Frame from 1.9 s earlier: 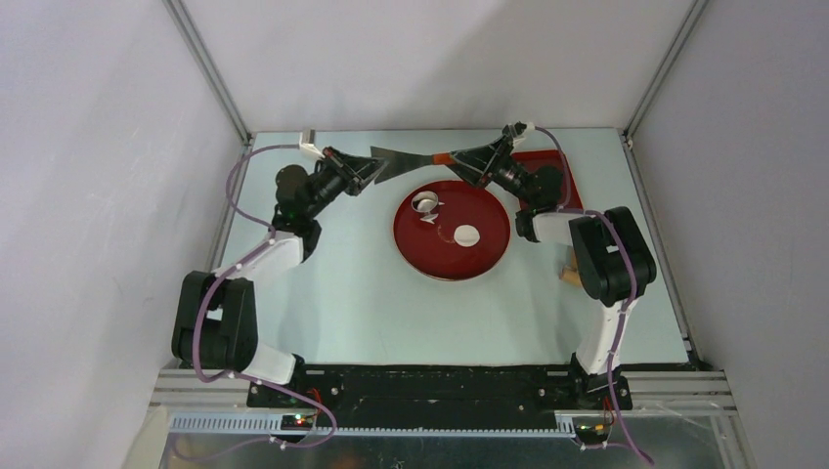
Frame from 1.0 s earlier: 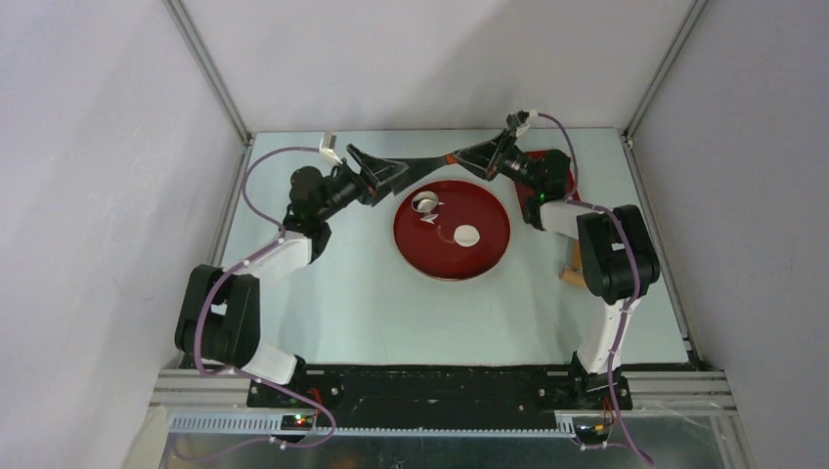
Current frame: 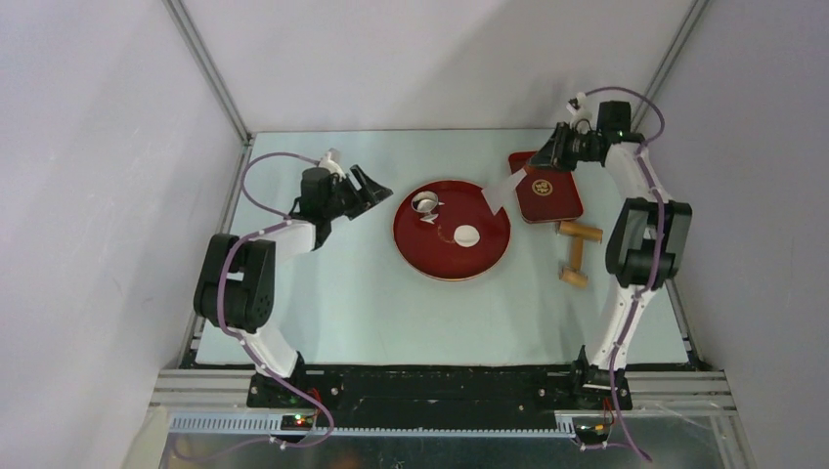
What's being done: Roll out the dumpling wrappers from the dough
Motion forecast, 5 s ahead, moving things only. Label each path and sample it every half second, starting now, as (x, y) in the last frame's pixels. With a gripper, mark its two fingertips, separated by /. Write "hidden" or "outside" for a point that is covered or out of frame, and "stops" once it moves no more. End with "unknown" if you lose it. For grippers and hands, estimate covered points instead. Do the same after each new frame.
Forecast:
metal scraper with wooden handle: (510, 185) (503, 193) (497, 202) (490, 210) (486, 218) (482, 224) (467, 233) (463, 229) (469, 223) (504, 203) (559, 173)
white dough wrapper: (466, 236) (464, 237) (461, 238) (459, 240) (455, 244) (451, 248) (445, 251) (442, 242) (446, 236) (478, 213) (533, 176)
robot's left gripper: (375, 202)/(391, 192) (385, 224)/(403, 217) (388, 228)/(397, 224) (390, 226)/(395, 225) (391, 226)/(395, 225) (392, 226)/(396, 225) (392, 226)/(396, 225) (393, 227)/(397, 225) (389, 226)/(405, 220) (367, 214)/(392, 201) (359, 211)/(383, 197)
robot's right gripper: (529, 163)/(531, 164) (520, 173)/(521, 173) (502, 183)/(503, 182) (502, 187)/(503, 187) (496, 196)/(498, 197) (493, 202)/(494, 203) (473, 212)/(474, 213) (473, 205)/(474, 206) (478, 209)/(479, 210) (522, 170)/(522, 171) (583, 159)/(584, 161)

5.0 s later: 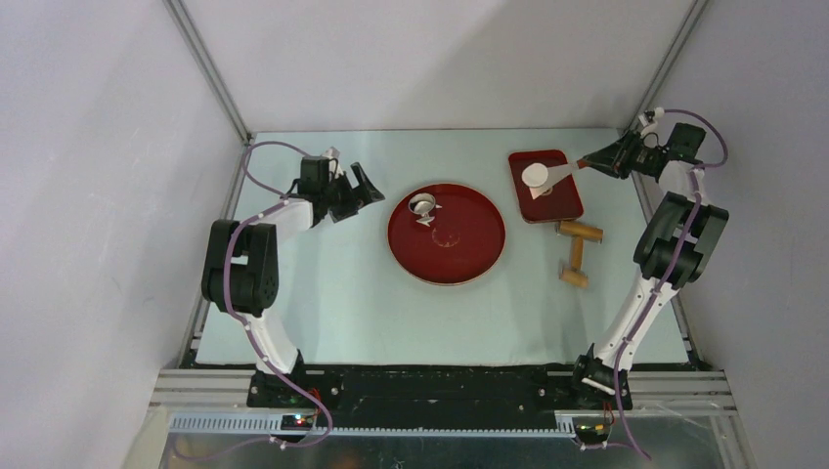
metal scraper with wooden handle: (561, 172) (559, 175) (561, 176) (566, 174) (571, 170) (588, 170) (587, 157) (578, 145) hidden (534, 258) (532, 262)
white dough wrapper: (535, 175) (536, 180) (538, 182) (544, 181) (552, 180) (567, 181) stops
rectangular red tray: (545, 185) (545, 185) (545, 185) (545, 185) (553, 184) (567, 183) stops
robot's left gripper: (359, 211)/(383, 197) (358, 210)/(382, 197) (358, 210)/(382, 197) (358, 210)/(382, 197) (359, 210)/(383, 197) (359, 211)/(382, 197) (358, 210)/(382, 197) (329, 179)/(359, 178) (304, 214)/(334, 215) stops
robot's right gripper: (583, 159)/(583, 161) (577, 160)/(580, 162) (576, 163)/(579, 164) (583, 158)/(586, 159) (574, 152)/(577, 152) (594, 152)/(598, 151) (609, 138)/(613, 138) (538, 182)/(542, 179) (525, 239)/(527, 235) (528, 257)/(530, 254) (510, 279)/(524, 244)

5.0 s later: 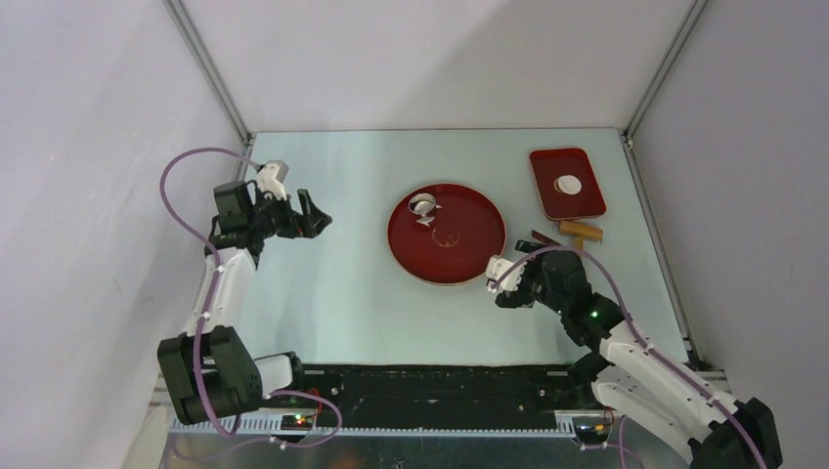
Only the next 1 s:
robot's left gripper: (302, 216)/(330, 218) (284, 212)/(316, 220) (272, 224)/(307, 234)
robot's right gripper: (509, 280)/(523, 245) (509, 280)/(529, 240) (565, 229)/(611, 217)

